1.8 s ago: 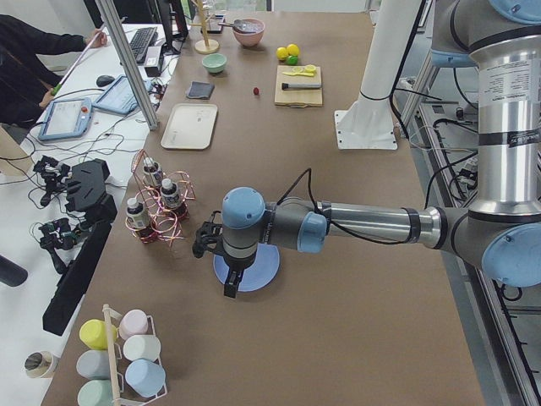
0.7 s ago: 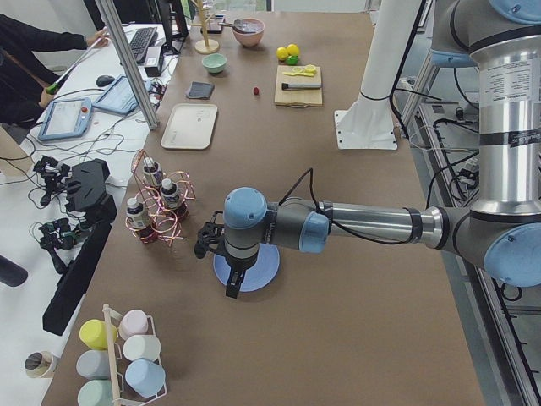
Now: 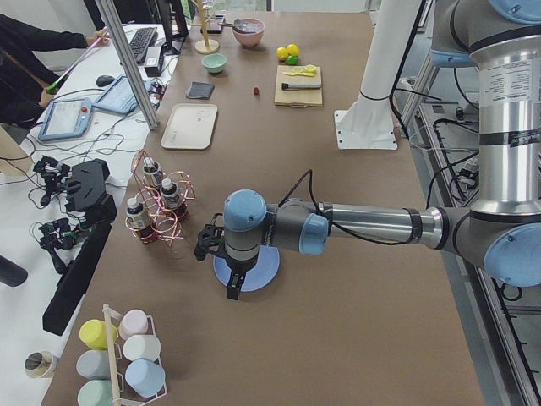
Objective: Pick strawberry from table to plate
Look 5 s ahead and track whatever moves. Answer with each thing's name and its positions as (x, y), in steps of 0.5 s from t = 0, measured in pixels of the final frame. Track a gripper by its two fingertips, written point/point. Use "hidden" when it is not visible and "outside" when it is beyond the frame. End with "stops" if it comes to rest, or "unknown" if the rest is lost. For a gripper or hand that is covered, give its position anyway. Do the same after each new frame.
robot's left gripper: (235, 294)/(245, 265) (235, 295)/(245, 266) (236, 295)/(245, 266) (235, 294)/(244, 264) (229, 279)/(240, 251) (227, 270)/(238, 243) (219, 285)/(232, 258) (220, 302)/(231, 274) (226, 297)/(235, 271) (232, 297)/(241, 273) (236, 294)/(241, 281)
robot's right gripper: outside outside outside outside outside (257, 14)/(258, 8) (253, 31)/(255, 25) (253, 45)/(255, 39) (252, 50)/(256, 44) stops

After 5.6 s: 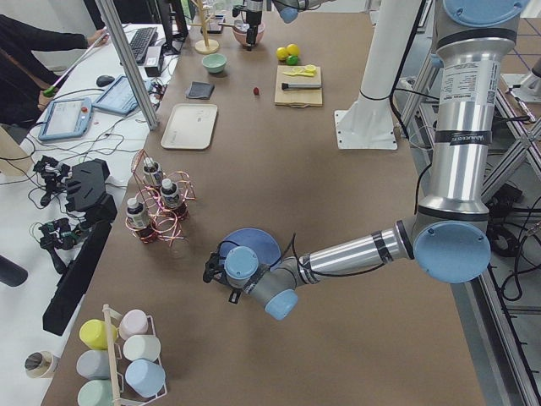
blue plate: (249, 255) (248, 214) (247, 173) (255, 143) (274, 124) (279, 122) stops
robot's left gripper: (239, 289)/(240, 286) (241, 258)/(242, 257) (232, 201)/(232, 200) (254, 165)/(254, 164) (277, 141)/(277, 140) (284, 139)/(284, 138) (276, 140)/(275, 134) (271, 144)/(268, 126) (263, 146)/(262, 127) (249, 150)/(252, 132) (231, 154)/(237, 135)
robot's right gripper: (250, 52)/(254, 46) (250, 52)/(254, 46) (250, 53)/(254, 47) (249, 62)/(253, 55) (250, 77)/(254, 69) (250, 83)/(255, 75) (253, 88)/(257, 79) (256, 94)/(260, 84) (257, 94)/(258, 90) (250, 87)/(252, 84) (258, 92)/(260, 89)

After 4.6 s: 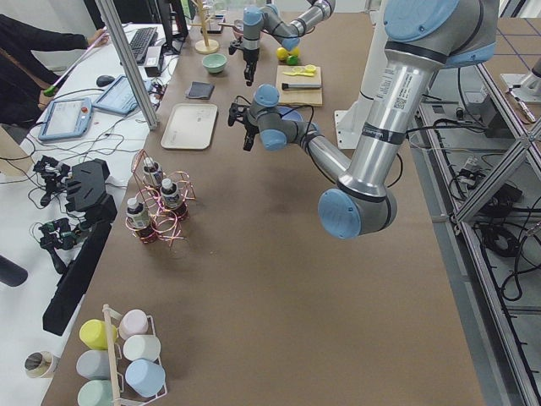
red strawberry: (249, 84) (259, 96) (270, 108) (281, 121) stops
robot's left gripper: (244, 150)/(248, 132) (228, 158)/(233, 138) (223, 192)/(231, 171) (226, 208)/(234, 185) (226, 209)/(234, 187) (223, 212)/(232, 189) (218, 241)/(231, 217) (211, 274)/(227, 248) (222, 298)/(237, 270) stops
robot's right gripper: (250, 86)/(252, 83) (264, 98)/(266, 94) (286, 116)/(287, 112) (284, 124)/(284, 120) (282, 128)/(283, 122) (274, 111)/(278, 101) (260, 58)/(262, 47) (263, 17)/(261, 7) (269, 6)/outside stops

